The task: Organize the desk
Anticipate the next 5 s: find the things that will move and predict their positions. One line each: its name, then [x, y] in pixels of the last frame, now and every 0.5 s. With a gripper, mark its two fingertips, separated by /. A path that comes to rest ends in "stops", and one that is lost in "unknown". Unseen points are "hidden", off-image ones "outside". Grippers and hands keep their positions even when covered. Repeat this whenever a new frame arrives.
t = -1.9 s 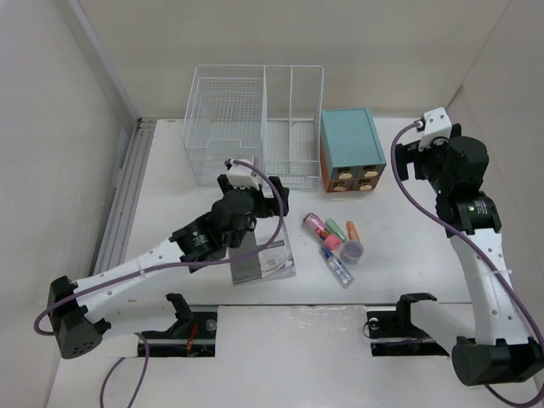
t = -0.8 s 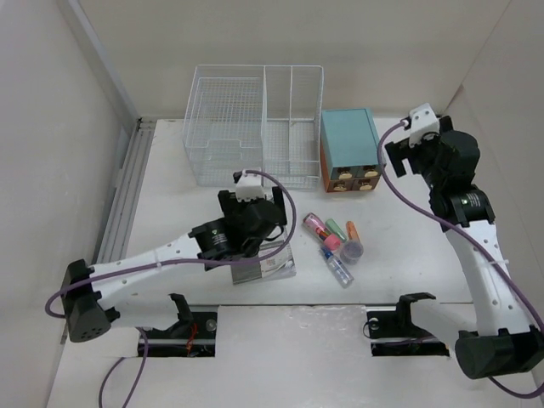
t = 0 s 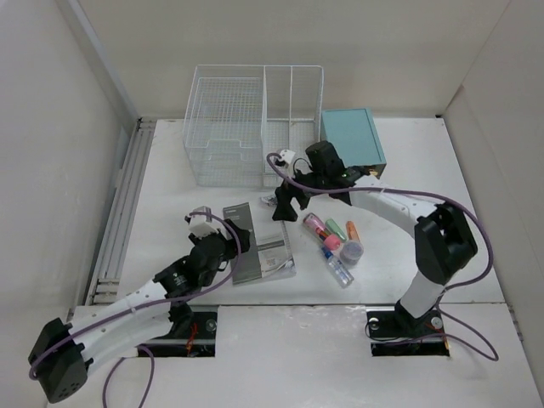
grey and white booklet: [258, 241] [258, 241] [261, 239] [265, 238] [269, 236] [272, 235] [272, 209] [296, 153] [310, 127] [319, 111] [318, 103]
robot's left gripper: [225, 238]/[247, 231] [224, 242]/[244, 234] [229, 238]/[249, 229] [229, 237]/[252, 227] [245, 235]/[260, 234] [256, 236]/[258, 237] [268, 220]/[270, 222] [282, 152]/[285, 153] [307, 119]/[310, 120] [311, 109]/[314, 110] [300, 98]/[303, 99]
robot's right gripper: [273, 216]/[282, 197] [272, 219]/[287, 207] [267, 224]/[277, 217] [270, 216]/[271, 215] [272, 216]/[272, 216] [276, 214]/[276, 213] [282, 198]/[284, 181] [361, 131]/[393, 114] [391, 138]/[392, 137] stops

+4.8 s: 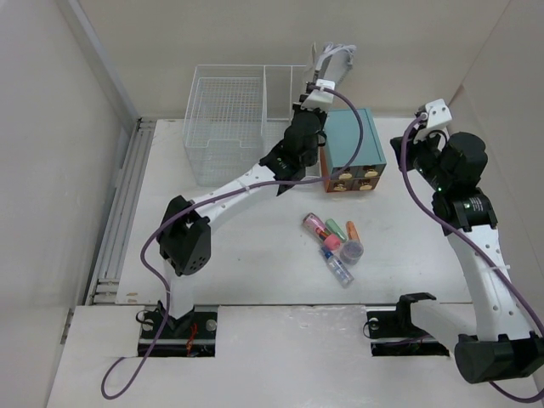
grey and white booklet: [321, 104] [312, 100] [304, 99] [302, 109] [302, 122] stops
robot's left gripper: [307, 101]/[310, 102] [299, 95]/[303, 95] [299, 100]/[302, 100] [298, 107]/[301, 107] [295, 124]/[298, 124] [280, 109]/[311, 108] [287, 169]/[317, 173] [273, 226]/[300, 228] [275, 234]/[302, 234] [277, 243]/[304, 244] [274, 251]/[301, 251]
robot's right gripper: [392, 138]/[393, 138] [392, 140]/[393, 140] [389, 143]/[391, 143] [387, 146]/[388, 145] [384, 148]/[386, 147] [383, 150]/[389, 147] [347, 191]/[363, 180] [337, 186]/[351, 188] [334, 177]/[344, 182] [342, 168]/[351, 173] [339, 169]/[348, 174]

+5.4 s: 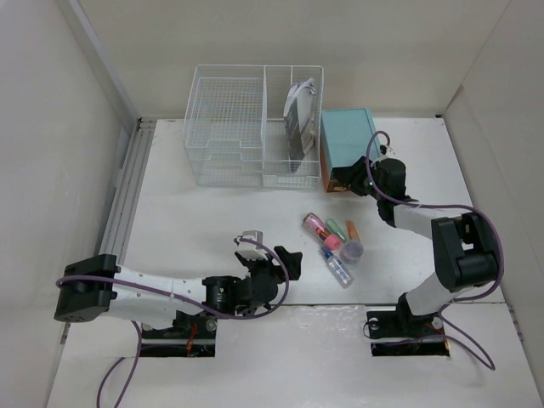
small round clear jar: [352, 251] [352, 251] [352, 251] [352, 251] [352, 251] [352, 251] [352, 251] [352, 251] [352, 251] [350, 250] [342, 234]
clear drawer with gold knob: [343, 165] [345, 173] [347, 182] stops
robot's left gripper: [273, 253]/[300, 252] [275, 255]/[303, 255] [279, 255]/[307, 255] [288, 252]/[317, 254] [303, 230]/[321, 226] [300, 232]/[323, 224] [265, 235]/[293, 230] [256, 237]/[283, 234] stops
robot's right gripper: [335, 174]/[342, 178] [338, 183]/[346, 187] [342, 197]/[349, 199] [340, 210]/[357, 211] [350, 208]/[351, 208] [363, 204]/[378, 182] [382, 272]/[369, 245] [361, 257]/[348, 231] [355, 258]/[345, 234] [358, 263]/[351, 245] [351, 250]/[345, 231]

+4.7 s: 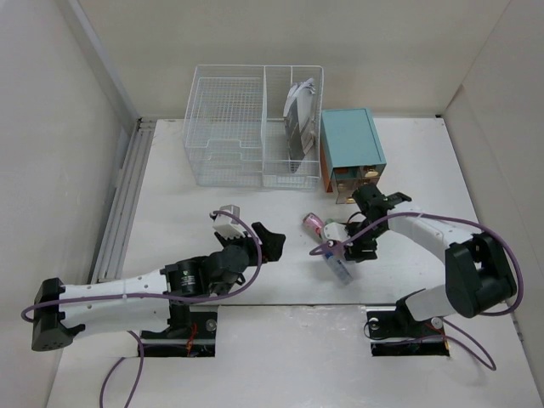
small round clear jar: [348, 250] [339, 226] hidden hidden [348, 185] [348, 185] [348, 184] hidden hidden hidden hidden
clear drawer with gold knob: [348, 186] [348, 186] [348, 186] [348, 186] [348, 187] [348, 187] [347, 182] [343, 165] stops
robot's left gripper: [257, 237]/[283, 235] [260, 240]/[286, 238] [267, 241]/[293, 240] [273, 242]/[300, 242] [305, 225]/[331, 228] [339, 207]/[344, 208] [344, 194]/[348, 195] [337, 174]/[341, 174] [323, 192]/[342, 194] [318, 199]/[339, 203] [315, 213]/[336, 219]
robot's right gripper: [356, 262]/[350, 244] [344, 217]/[342, 195] [348, 179]/[358, 162] [346, 183]/[357, 167] [345, 190]/[357, 170] [379, 168]/[379, 168] [367, 182]/[381, 181] [366, 175]/[377, 176] [363, 178]/[375, 182] [362, 176]/[372, 182] [372, 166]/[380, 171]

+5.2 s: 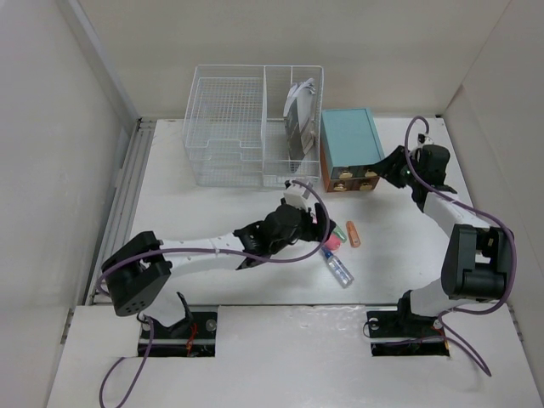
clear drawer with gold knob: [369, 164] [369, 164] [369, 164] [369, 164] [369, 164] [370, 167] [374, 182] [376, 186] stops
robot's left gripper: [313, 218]/[334, 223] [310, 223]/[331, 228] [309, 227]/[329, 232] [304, 228]/[325, 232] [304, 229]/[324, 233] [304, 231]/[325, 236] [305, 234]/[326, 239] [305, 235]/[326, 240] [303, 235]/[323, 239] [286, 253]/[296, 254] [265, 257]/[285, 257]
robot's right gripper: [372, 165]/[380, 171] [371, 166]/[380, 172] [367, 169]/[377, 175] [362, 174]/[371, 179] [363, 172]/[372, 177] [364, 177]/[372, 181] [369, 200]/[378, 204] [360, 217]/[375, 221] [351, 212]/[357, 210] [317, 206]/[328, 194] [313, 229]/[323, 211]

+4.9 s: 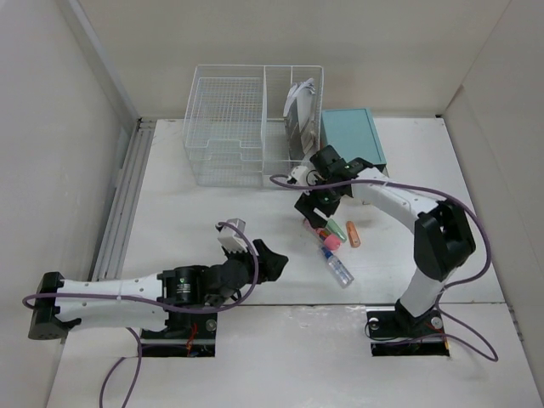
pink-capped tube: [321, 231] [321, 231] [321, 231] [338, 209] [372, 164] [374, 171] [377, 184] stops
robot's right gripper: [314, 227]/[324, 209] [311, 235]/[321, 217] [309, 236]/[316, 224] [305, 207]/[313, 193] [360, 152]/[375, 142] [360, 161]/[373, 153] [362, 172]/[375, 163] [365, 176]/[378, 167] [365, 179]/[384, 165] [377, 159]/[377, 159] [370, 161]/[370, 161]

